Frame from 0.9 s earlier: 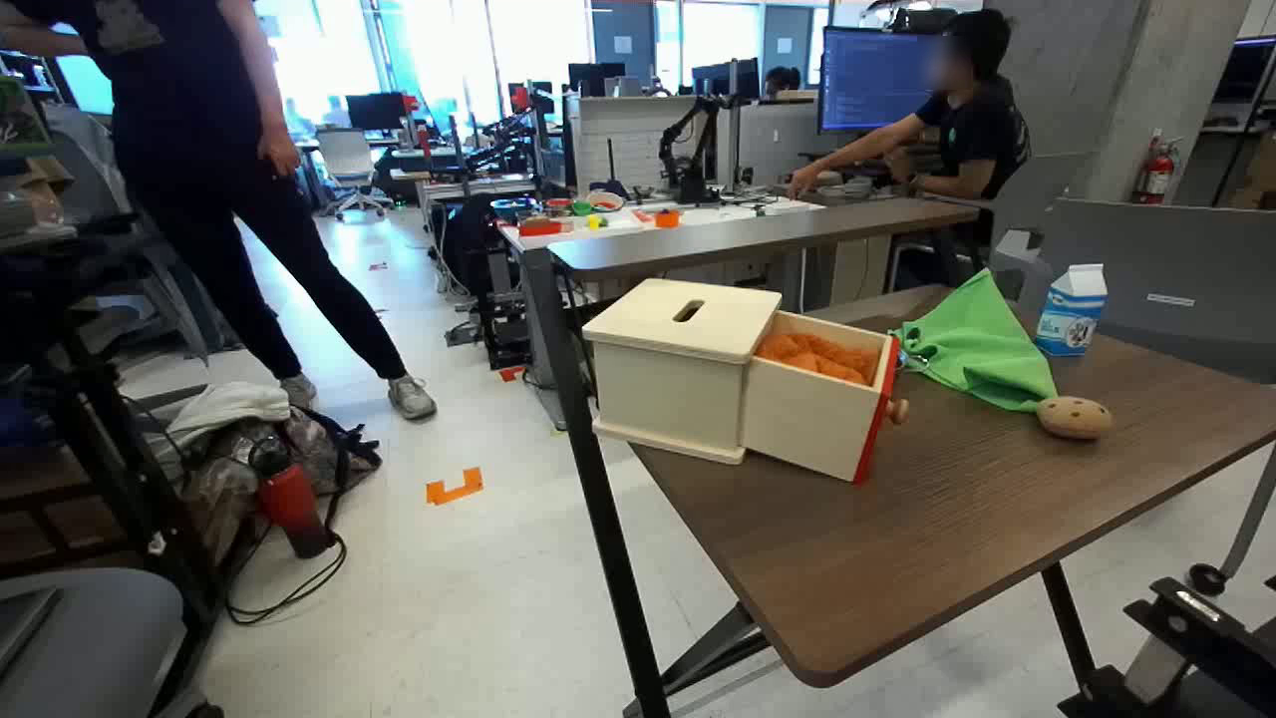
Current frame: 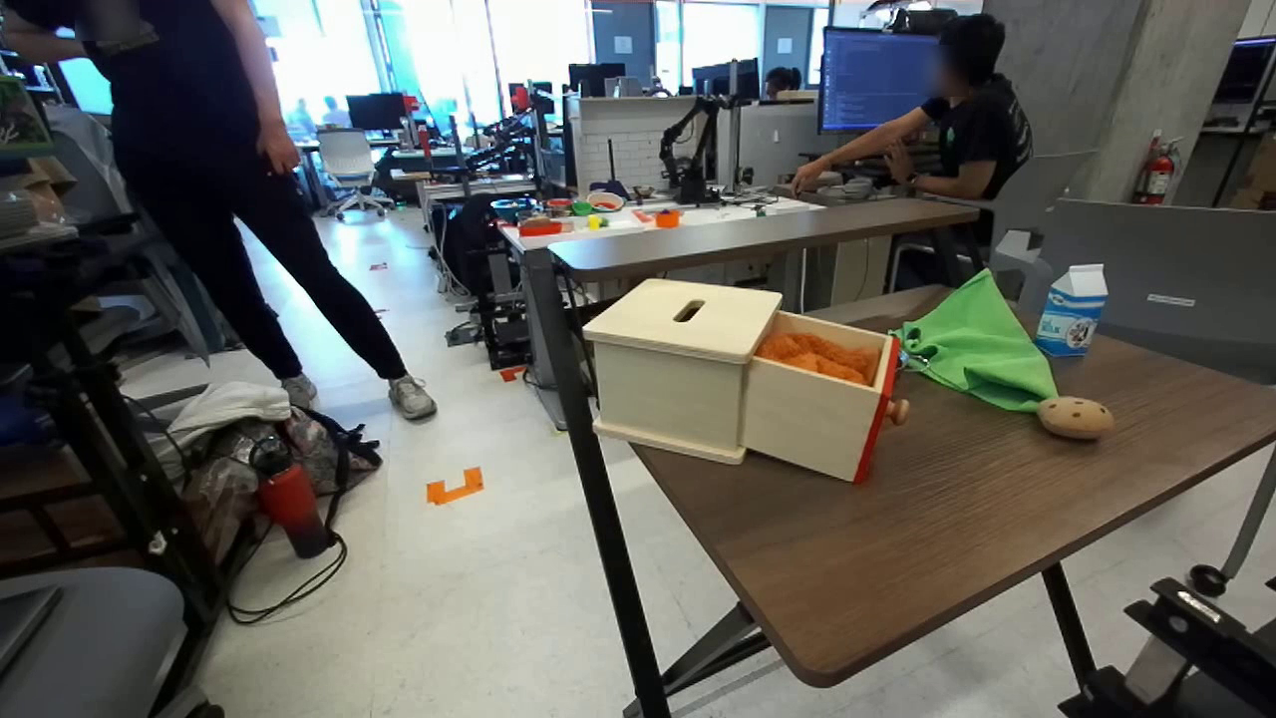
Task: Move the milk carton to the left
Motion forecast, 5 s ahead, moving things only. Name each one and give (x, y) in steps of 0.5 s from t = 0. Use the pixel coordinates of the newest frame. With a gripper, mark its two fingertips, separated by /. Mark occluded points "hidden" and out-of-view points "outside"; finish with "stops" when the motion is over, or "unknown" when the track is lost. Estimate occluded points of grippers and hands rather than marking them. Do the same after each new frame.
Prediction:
gripper: outside (1188, 0)/(1072, 17) (1186, 124)/(1081, 142) (1169, 132)/(1067, 150) (1191, 202)/(1089, 222) (1189, 251)/(1098, 274) (1151, 270)/(1080, 292) (1135, 294)/(1061, 312) (1117, 290)/(1043, 305) (1106, 293)/(1033, 307) (1095, 298)/(1033, 310)

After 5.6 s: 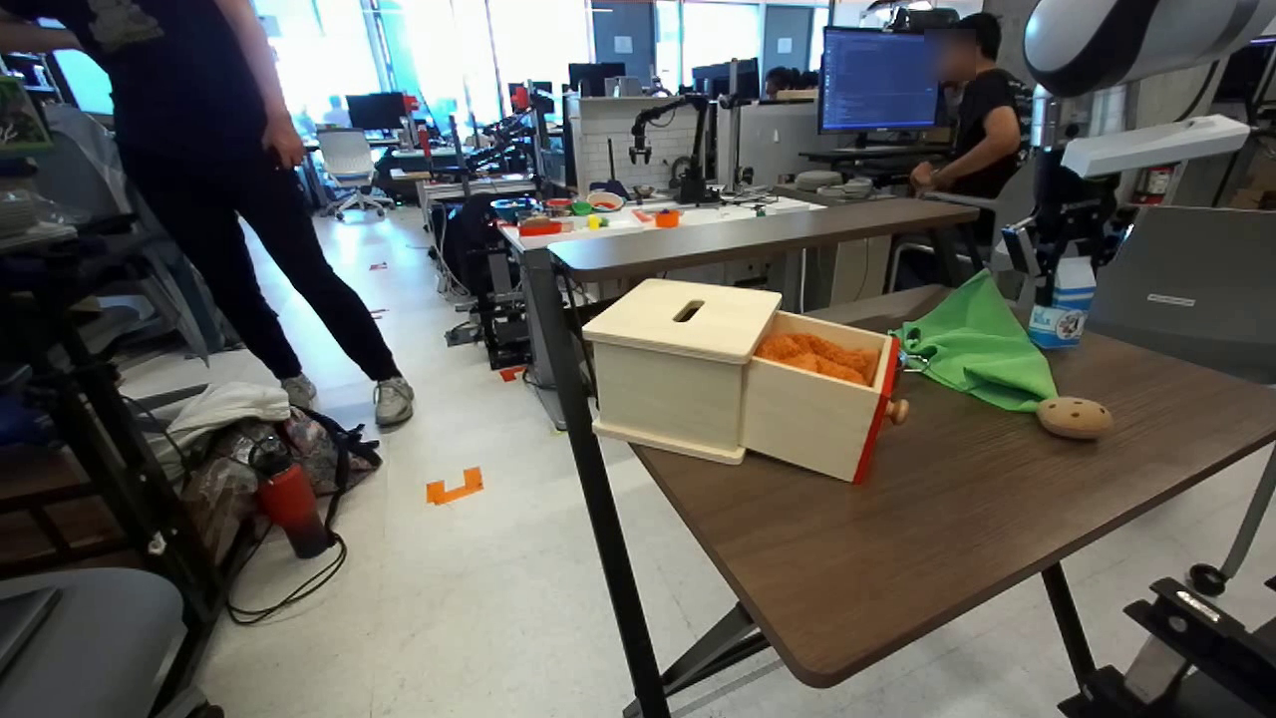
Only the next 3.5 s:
blue and white milk carton: (1063, 303) (1039, 258) (997, 253) (984, 292) (996, 348) (1008, 403) stops
gripper: (1082, 298)/(1047, 304) (1066, 246)/(1030, 253) (1014, 239)/(978, 246) (993, 291)/(957, 303) (1036, 349)/(1001, 366) (1028, 391)/(993, 407) (1034, 394)/(998, 410) (1055, 339)/(981, 367)

